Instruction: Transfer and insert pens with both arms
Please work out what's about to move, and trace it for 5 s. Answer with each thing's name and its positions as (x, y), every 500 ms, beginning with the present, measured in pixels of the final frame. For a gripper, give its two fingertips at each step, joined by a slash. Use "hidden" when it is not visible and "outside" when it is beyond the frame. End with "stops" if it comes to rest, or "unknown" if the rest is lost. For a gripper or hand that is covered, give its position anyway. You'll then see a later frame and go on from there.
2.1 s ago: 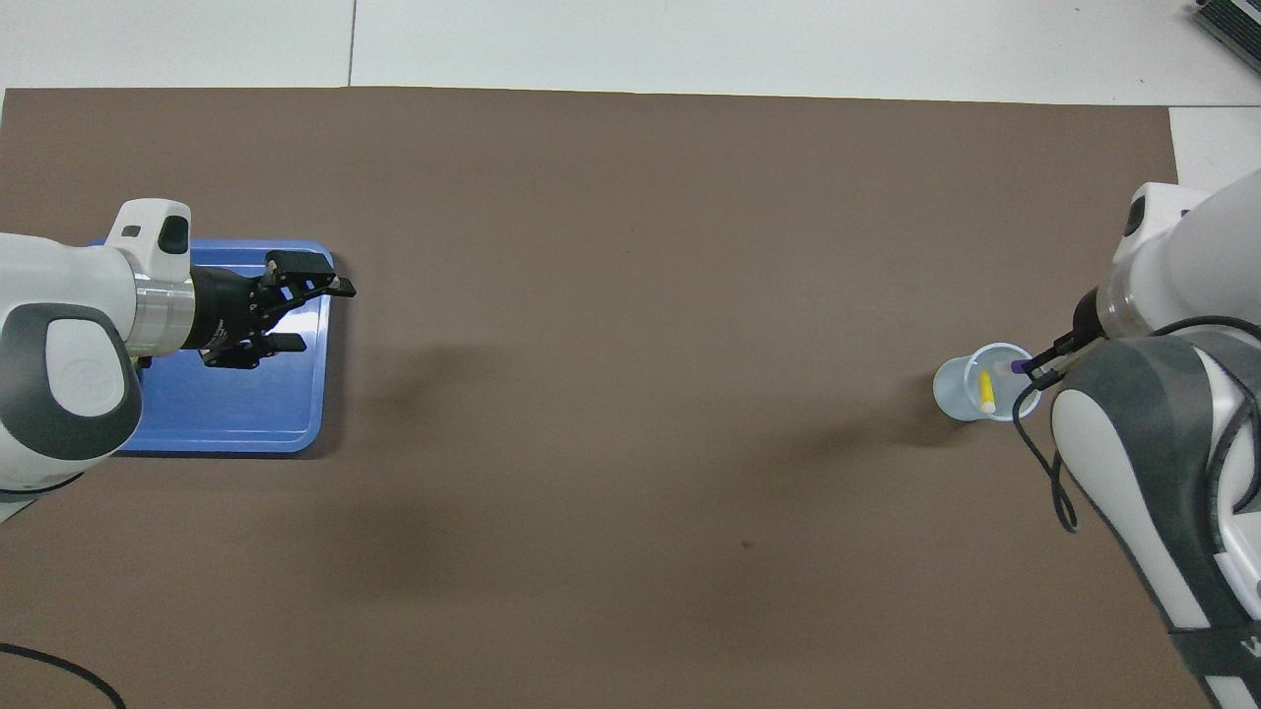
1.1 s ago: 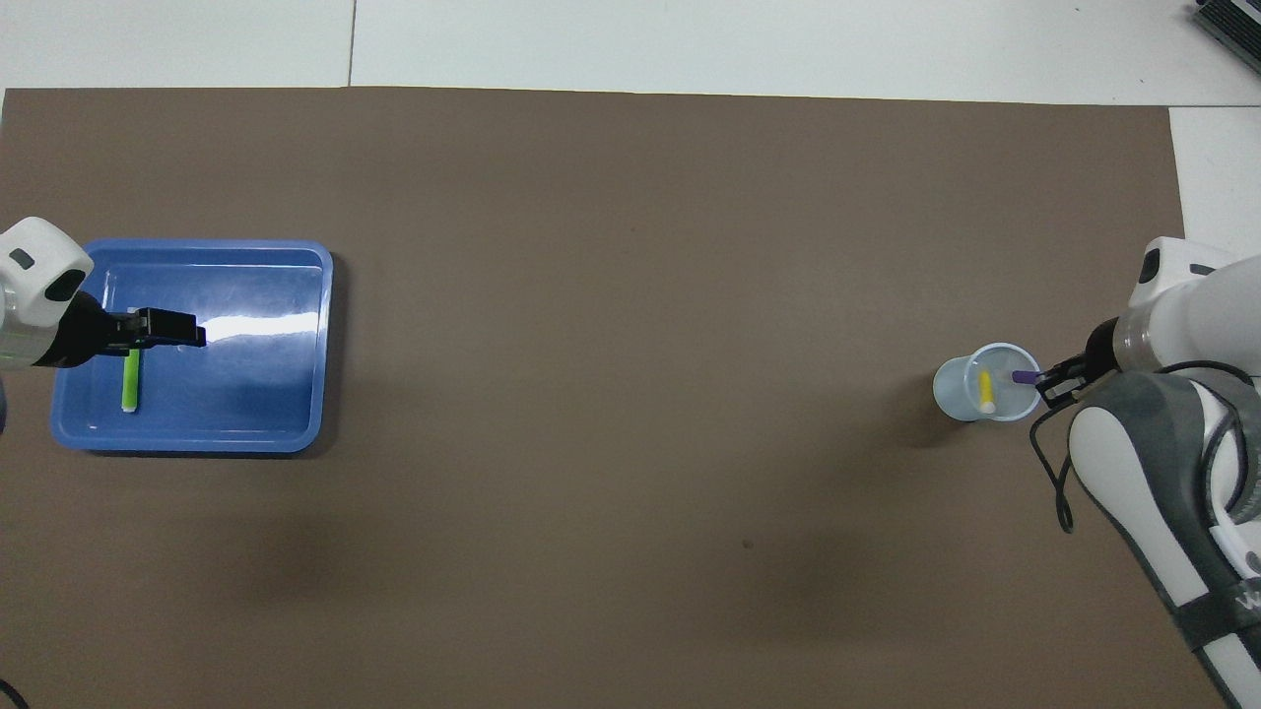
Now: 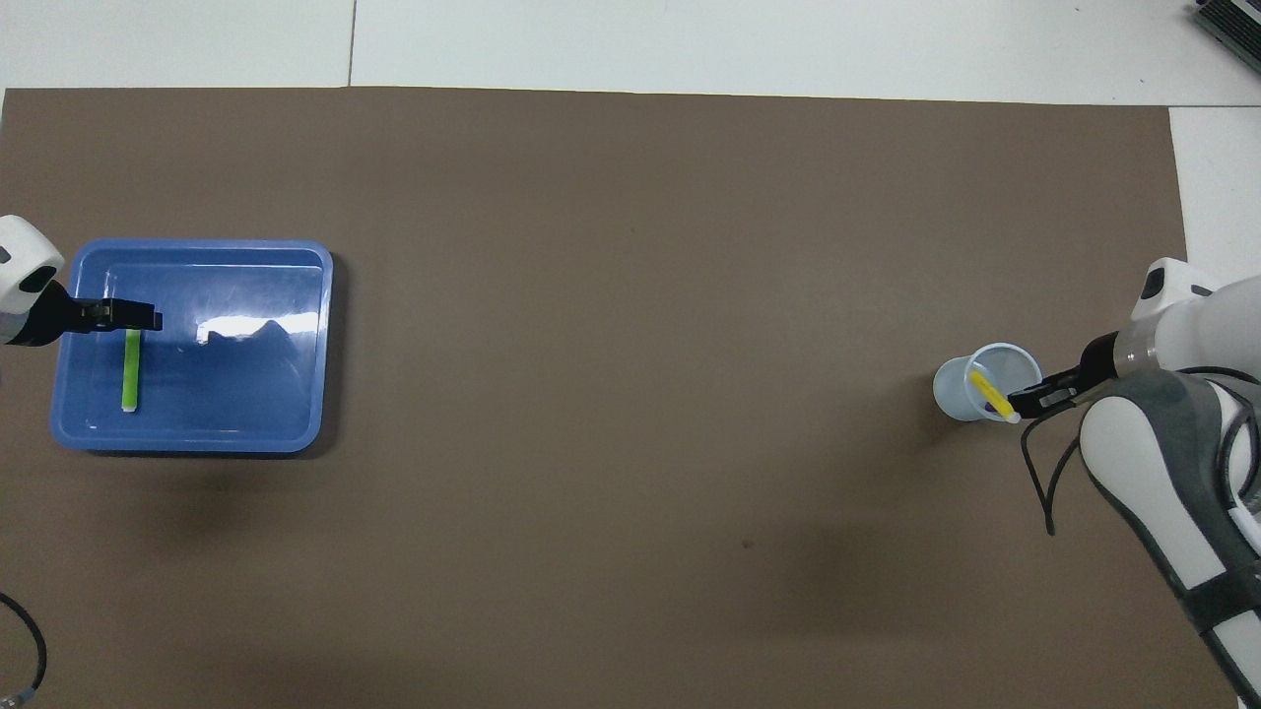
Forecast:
green pen: (132, 366) (132, 366) (132, 366) (132, 366) (133, 365) (136, 362) (138, 362) (147, 360) (208, 317) (266, 272) (327, 240)
robot's left gripper: (153, 319)/(84, 322) (155, 317)/(87, 320) (153, 317)/(98, 319) (154, 315)/(99, 318) (148, 314)/(118, 316) (140, 313)/(128, 313) (141, 313)/(130, 313) (155, 304)/(144, 305) (195, 275)/(186, 281) (244, 232)/(238, 243) (298, 210)/(296, 224)
robot's right gripper: (1067, 390)/(1024, 408) (1086, 383)/(1019, 413) (1003, 373)/(934, 392) (853, 384)/(779, 369) (768, 395)/(703, 352) (702, 391)/(646, 336) (655, 389)/(603, 331) (651, 388)/(600, 331) (651, 388)/(600, 331) (651, 388)/(600, 331) (648, 381)/(601, 320)

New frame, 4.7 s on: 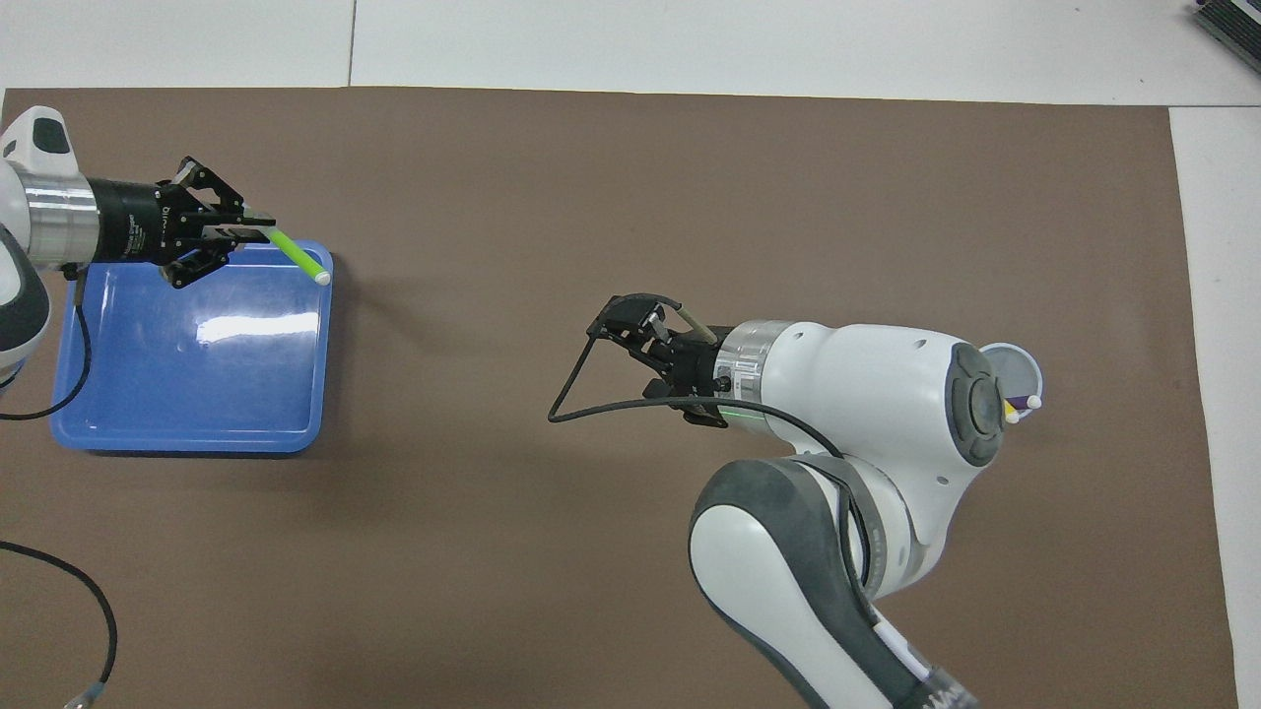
green pen: (292, 250) (358, 234) (422, 259) (485, 284) (505, 304) (506, 305) (504, 303) (504, 303) (503, 302) (501, 301) (574, 325)
robot's left gripper: (266, 218)/(263, 231) (339, 212)/(338, 226) (441, 237)/(440, 251) (458, 262)/(456, 276) (476, 281)/(475, 294) (475, 280)/(474, 294) (474, 278)/(472, 292) (474, 278)/(472, 292) (471, 275)/(469, 289) (477, 264)/(474, 302) (471, 242)/(463, 323)
robot's right gripper: (651, 388)/(600, 331) (647, 380)/(600, 319) (606, 371)/(565, 310) (592, 351)/(553, 291) (556, 330)/(515, 271) (554, 330)/(513, 273) (545, 329)/(509, 278) (534, 318)/(513, 287) (527, 309)/(518, 297) (527, 310)/(518, 297) (560, 328)/(548, 319)

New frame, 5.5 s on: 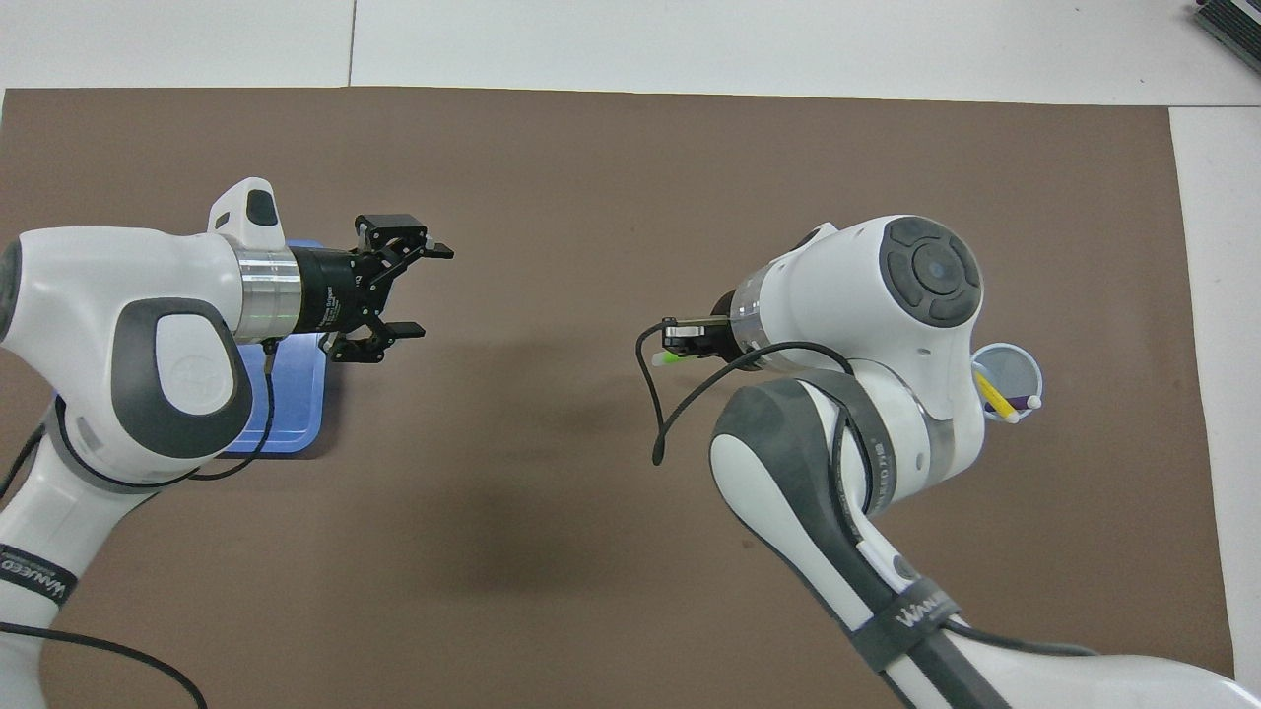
green pen: (674, 356) (883, 374) (1001, 376) (1009, 380) (1012, 384) (1015, 380) (1014, 384) (1009, 391) stops
purple pen: (1011, 404) hidden hidden hidden (994, 371) stops
robot's left gripper: (444, 250)/(419, 323) (327, 280)/(273, 324) (240, 272)/(166, 294) (180, 246)/(92, 262) (148, 259)/(48, 269) (124, 271)/(10, 274) (128, 307)/(13, 307) (134, 303)/(21, 305) stops
robot's right gripper: (701, 351)/(686, 350) (914, 363)/(898, 368) (1033, 358)/(1019, 366) (1040, 368)/(1026, 376) (1057, 367)/(1042, 376) (1065, 361)/(1051, 370) (1053, 374)/(1039, 382) (1071, 370)/(1032, 392) (1112, 366)/(1037, 406) (1149, 394)/(1056, 433) (1150, 348)/(1057, 380)

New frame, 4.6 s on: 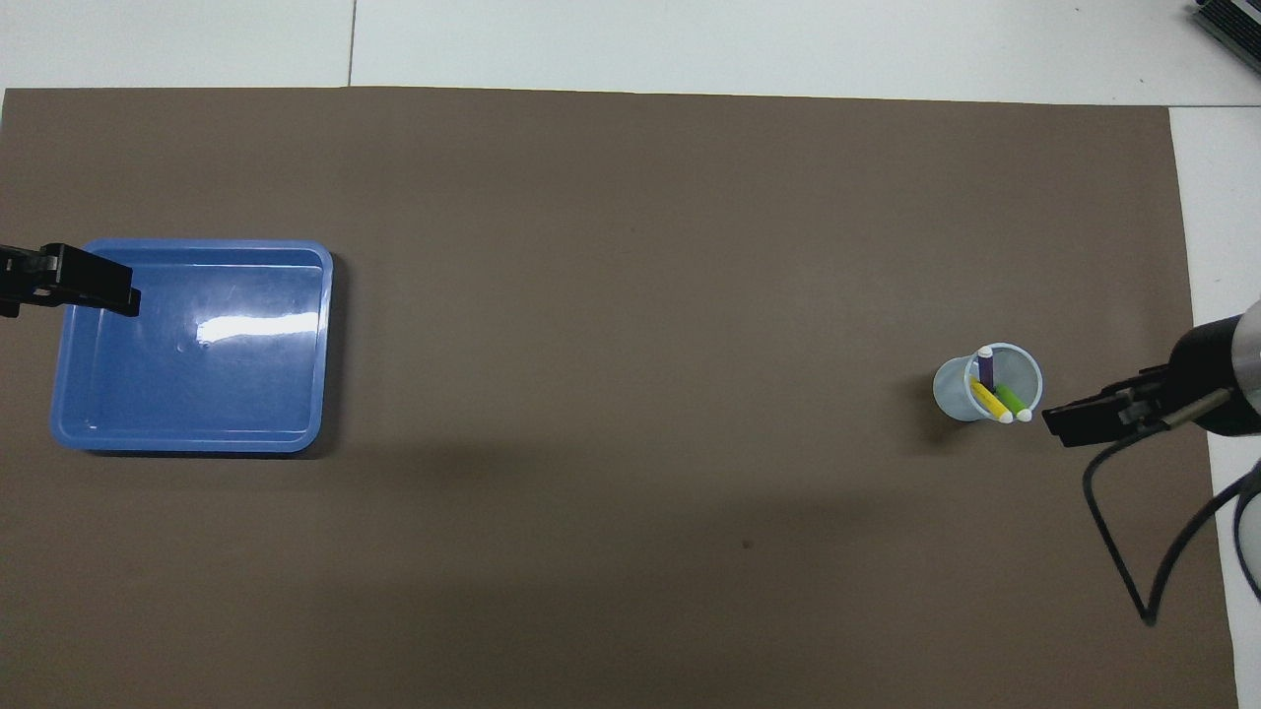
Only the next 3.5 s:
robot's right gripper: (1155, 387)/(1061, 424) (1141, 347)/(1049, 377) (1139, 336)/(1042, 359) (1143, 343)/(1044, 361) (1157, 344)/(1058, 357) stops

